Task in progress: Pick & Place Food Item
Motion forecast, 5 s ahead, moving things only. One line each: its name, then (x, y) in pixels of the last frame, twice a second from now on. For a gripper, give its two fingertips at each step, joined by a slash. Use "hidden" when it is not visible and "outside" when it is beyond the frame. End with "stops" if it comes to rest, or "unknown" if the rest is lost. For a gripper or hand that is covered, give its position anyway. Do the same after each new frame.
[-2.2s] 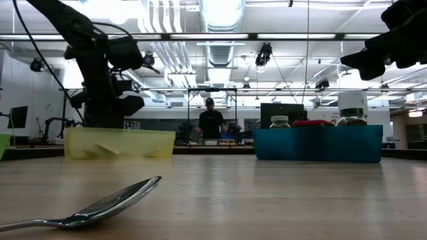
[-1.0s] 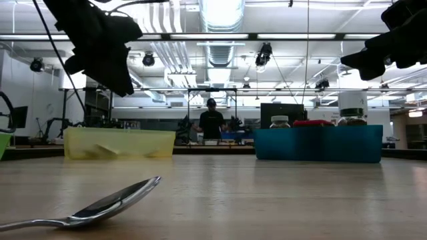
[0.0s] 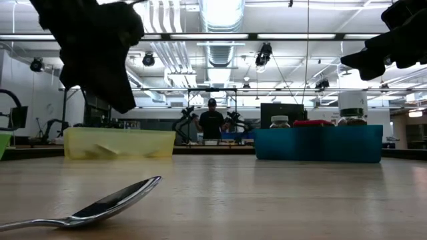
metal spoon with light blue handle: (83, 212) (83, 212) (83, 212) (83, 212) (81, 210) (76, 205) (72, 201) (65, 196) (58, 192) (54, 189) (55, 189)
robot's left gripper: (127, 111)/(133, 107) (115, 95)/(126, 89) (66, 104)/(71, 88) (6, 143)/outside (29, 164)/outside (26, 203)/outside (41, 194)/(22, 216) (64, 175)/(67, 192) (64, 185)/(82, 195) (67, 189)/(74, 192) (71, 189)/(71, 189)

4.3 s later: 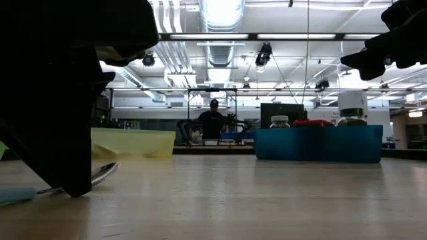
metal spoon with light blue handle: (53, 189) (54, 189) (55, 189) (55, 185) (58, 167) (65, 163) (65, 188) (65, 188) (65, 188) (65, 188) (61, 187)
robot's left gripper: (66, 188)/(78, 193) (70, 190)/(70, 190) (71, 188)/(71, 188) (70, 183)/(71, 183) (70, 168)/(71, 168) (85, 140)/(86, 140) (81, 151)/(82, 151) (121, 144)/(144, 141) (124, 169)/(153, 172) (124, 173)/(144, 176) (128, 174)/(138, 176)

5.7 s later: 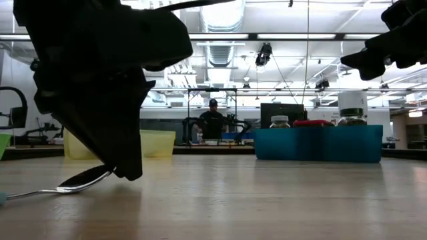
metal spoon with light blue handle: (57, 189) (57, 189) (57, 189) (57, 189) (55, 189) (47, 189) (44, 188) (44, 188) (45, 187) (41, 185) (39, 178)
robot's left gripper: (128, 172)/(136, 174) (130, 140)/(146, 135) (75, 157)/(105, 160) (100, 152)/(134, 160) (74, 169)/(112, 184) (74, 169)/(99, 180) (76, 171)/(94, 179) (78, 170)/(94, 178) (82, 169)/(98, 176) (80, 173)/(96, 182) (77, 174)/(92, 183)

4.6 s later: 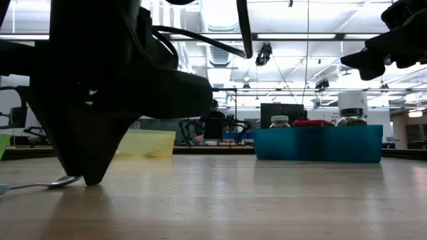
metal spoon with light blue handle: (40, 185) (39, 177) (45, 174) (52, 173) (55, 158) (66, 112) (94, 88) (101, 97) (102, 112) (110, 134) (109, 145)
robot's left gripper: (80, 174)/(95, 182) (79, 176)/(90, 182) (84, 176)/(84, 176) (97, 166)/(97, 166) (113, 149)/(113, 149) (133, 109)/(133, 109) (149, 80)/(149, 80) (140, 95)/(140, 95) (139, 104)/(139, 104) (138, 131)/(138, 131) (137, 138)/(139, 138)

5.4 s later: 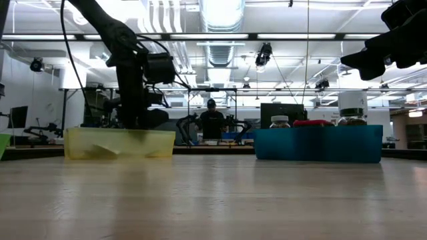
robot's left gripper: (135, 138)/(142, 141) (129, 107)/(138, 109) (101, 89)/(112, 90) (40, 72)/(58, 76) outside outside outside outside outside outside outside

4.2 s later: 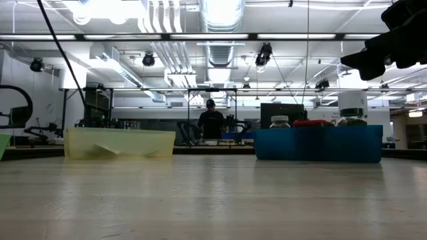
metal spoon with teal handle: hidden hidden hidden hidden hidden hidden hidden hidden hidden (32, 111) (72, 95)
robot's left gripper: outside outside outside outside outside outside outside outside outside outside (101, 89)/(102, 88)

